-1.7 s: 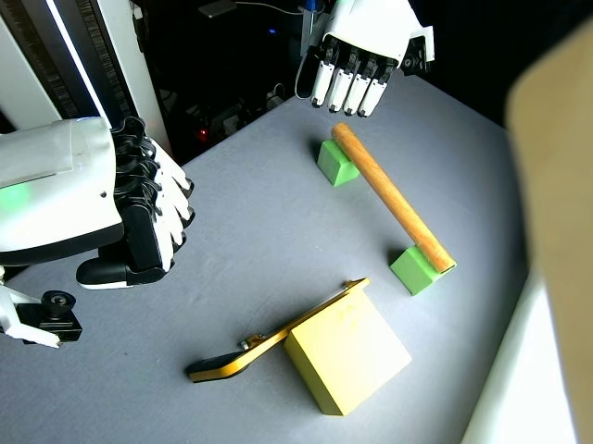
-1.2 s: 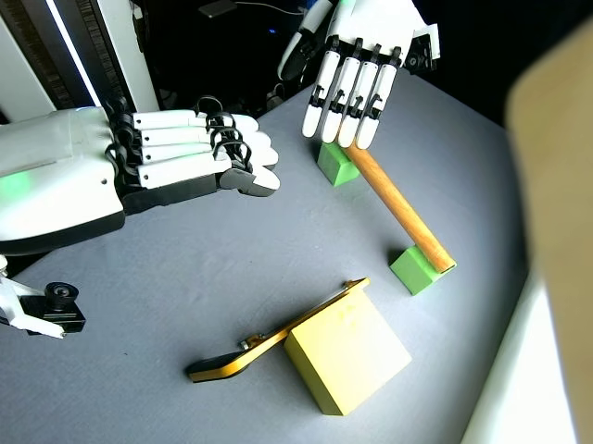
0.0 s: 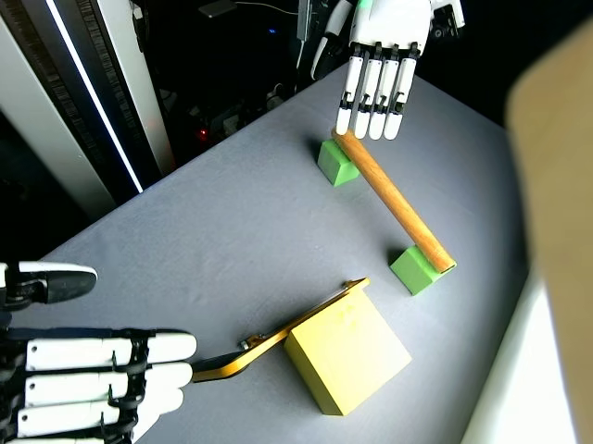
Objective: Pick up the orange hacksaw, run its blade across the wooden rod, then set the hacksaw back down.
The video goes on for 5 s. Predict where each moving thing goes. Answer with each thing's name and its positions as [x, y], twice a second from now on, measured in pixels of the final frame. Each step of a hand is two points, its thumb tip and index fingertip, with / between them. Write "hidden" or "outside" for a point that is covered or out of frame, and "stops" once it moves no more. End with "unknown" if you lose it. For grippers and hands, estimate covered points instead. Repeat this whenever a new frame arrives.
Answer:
left robot hand: [95, 277]/[195, 344] [94, 323]/[178, 394] [93, 370]/[162, 442] [139, 345]/[208, 434] [167, 343]/[238, 432] [190, 330]/[258, 406] [212, 322]/[280, 393] [221, 318]/[288, 386] [226, 316]/[293, 380] [227, 315]/[292, 376] [228, 314]/[292, 372]
right robot hand: [313, 77]/[341, 132] [310, 69]/[334, 125] [308, 61]/[328, 118] [300, 71]/[317, 132] [313, 84]/[334, 143] [322, 82]/[340, 141] [321, 78]/[336, 137] stops

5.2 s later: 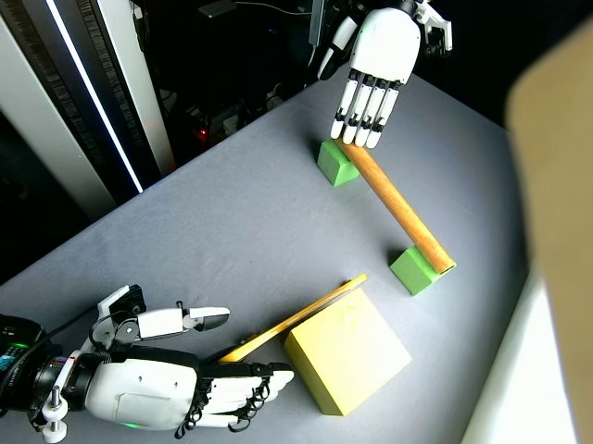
orange hacksaw: [274, 331] [265, 313] [233, 299] [236, 288] [234, 285] [235, 278] [280, 220] [305, 215] [325, 216] [341, 213] [351, 204]
left robot hand: [229, 314]/[292, 370] [223, 316]/[276, 358] [215, 328]/[229, 327] [217, 311]/[233, 309] [214, 290]/[230, 291] [193, 276]/[204, 286] [236, 220]/[254, 226] [263, 217]/[281, 222] [286, 218]/[304, 223] [305, 216]/[323, 221] [317, 210]/[334, 214]

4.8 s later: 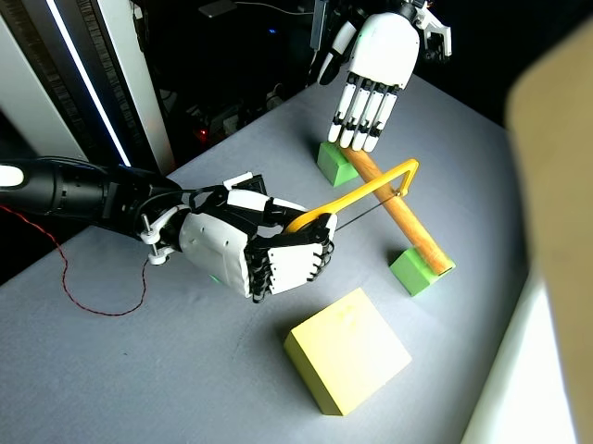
orange hacksaw: [347, 209] [357, 197] [367, 186] [382, 170] [382, 164] [356, 179] [330, 196] [311, 208] [258, 234] [262, 240] [256, 232]
left robot hand: [313, 213]/[330, 217] [323, 205]/[339, 208] [333, 197]/[348, 199] [349, 184]/[364, 185] [350, 179]/[365, 181] [322, 196]/[337, 197] [296, 205]/[311, 207] [277, 203]/[295, 207] [221, 224]/[236, 232] [229, 230]/[245, 238] [223, 225]/[240, 237]

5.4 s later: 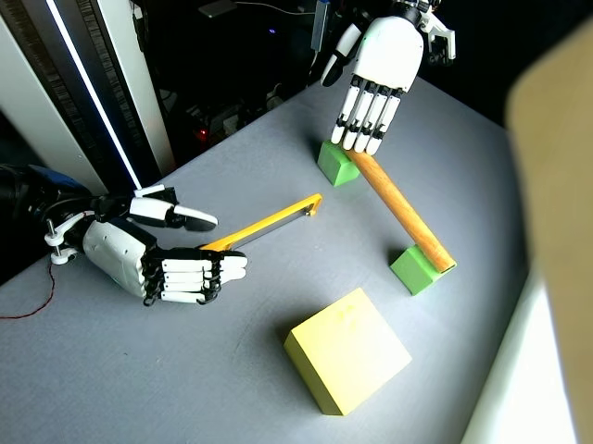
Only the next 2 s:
orange hacksaw: [252, 237] [254, 241] [263, 271] stops
left robot hand: [217, 223]/[246, 258] [215, 190]/[246, 266] [215, 169]/[250, 272] [230, 145]/[266, 227] [246, 120]/[275, 159]
right robot hand: [323, 84]/[335, 142] [323, 84]/[335, 142] [320, 88]/[334, 146] [317, 96]/[332, 151] [317, 102]/[333, 150]

